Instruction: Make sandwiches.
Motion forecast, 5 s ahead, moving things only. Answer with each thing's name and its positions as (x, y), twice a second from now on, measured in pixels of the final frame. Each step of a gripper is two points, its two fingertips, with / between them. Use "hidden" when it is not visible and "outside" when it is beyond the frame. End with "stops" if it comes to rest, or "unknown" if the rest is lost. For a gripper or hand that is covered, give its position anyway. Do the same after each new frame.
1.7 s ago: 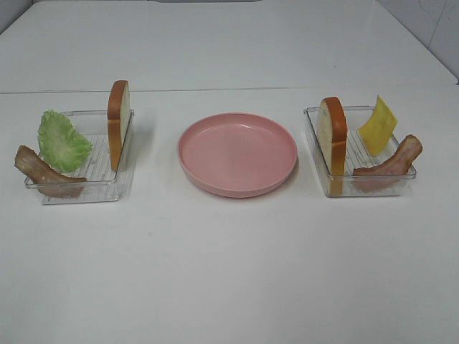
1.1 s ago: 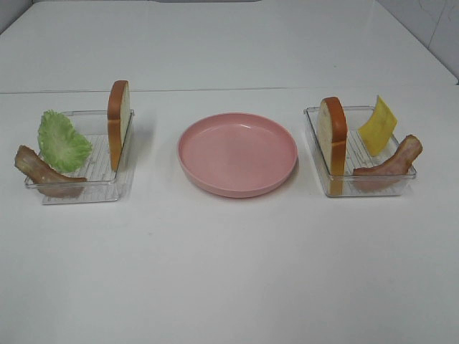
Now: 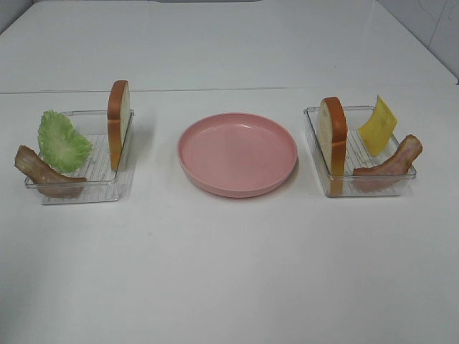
white bread slice: (118, 125) (118, 125) (118, 125) (118, 125) (118, 125) (118, 125) (118, 125) (110, 122) (121, 99) (154, 54) (198, 86)
black gripper: outside outside outside (0, 17)/(42, 15) (34, 49)/(75, 47) (67, 80)/(108, 78) (101, 112)/(141, 110) (96, 101)/(123, 104) (105, 73)/(127, 79) (131, 28)/(156, 30) (176, 63)/(198, 64)

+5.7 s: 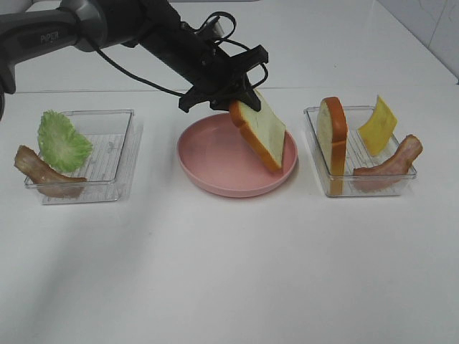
white bread slice: (260, 130) (259, 134) (249, 144) (242, 145) (236, 149) (232, 154) stops
black gripper: (238, 111)/(258, 110) (236, 116)/(256, 115) (226, 125)/(250, 125) (212, 124)/(257, 110) (190, 105)/(247, 92) (168, 69)/(227, 68) (76, 33)/(142, 30) (0, 49)/(55, 44) (0, 83)/(57, 78) (8, 115)/(66, 108) (27, 130)/(72, 124)

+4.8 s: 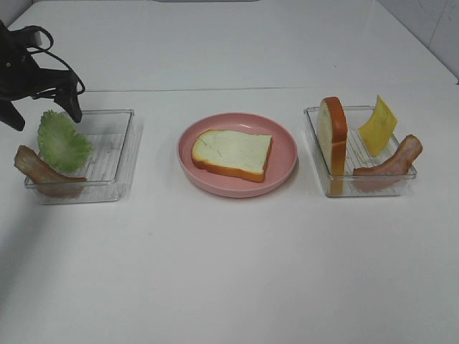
green lettuce leaf: (62, 143) (62, 143) (62, 142) (89, 101) (142, 68) (224, 82) (267, 119) (254, 141) (241, 148) (237, 150) (235, 152)
black gripper: (21, 130)/(78, 122) (37, 129)/(64, 128) (48, 128)/(56, 130) (77, 85)/(82, 87) (134, 51)/(139, 52) (219, 67)/(224, 66) (261, 104)/(266, 103) (244, 125)/(249, 125) (223, 132)/(232, 134) (204, 118)/(241, 120) (180, 96)/(240, 99)

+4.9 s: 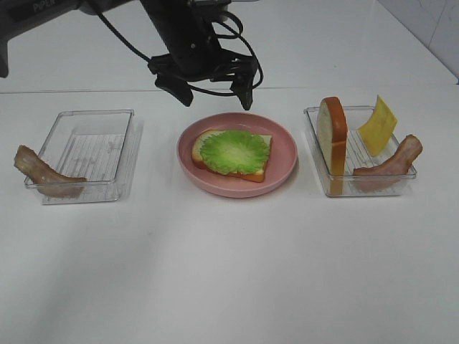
brown bacon strip: (47, 176) (47, 176) (47, 176) (47, 176) (47, 176) (47, 176) (47, 176) (48, 176) (49, 164) (61, 137) (115, 75)
black gripper: (188, 106)/(247, 110) (147, 57)/(210, 56) (44, 49)/(116, 50) (0, 101)/(46, 100) (0, 142)/(43, 139) (0, 153)/(54, 147) (5, 163)/(63, 156) (20, 164)/(54, 163) (32, 147)/(46, 149) (48, 118)/(55, 120) (106, 56)/(112, 58)

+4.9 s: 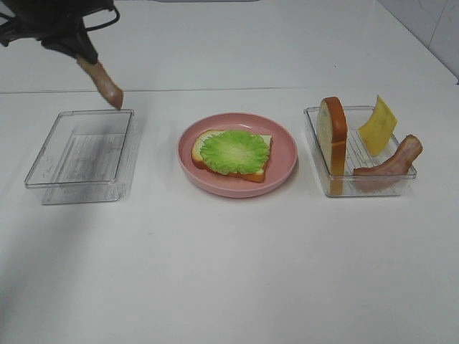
brown bacon strip: (99, 80) (181, 55) (249, 95) (257, 115) (250, 130) (232, 135) (225, 142) stops
black gripper: (90, 61)/(95, 63) (173, 38)/(179, 37) (242, 79)/(248, 76) (248, 107)/(253, 104) (237, 131)/(243, 129) (211, 131)/(217, 130) (189, 142)/(234, 121) (160, 91)/(216, 81) (120, 49)/(186, 48) (83, 19)/(156, 26) outside

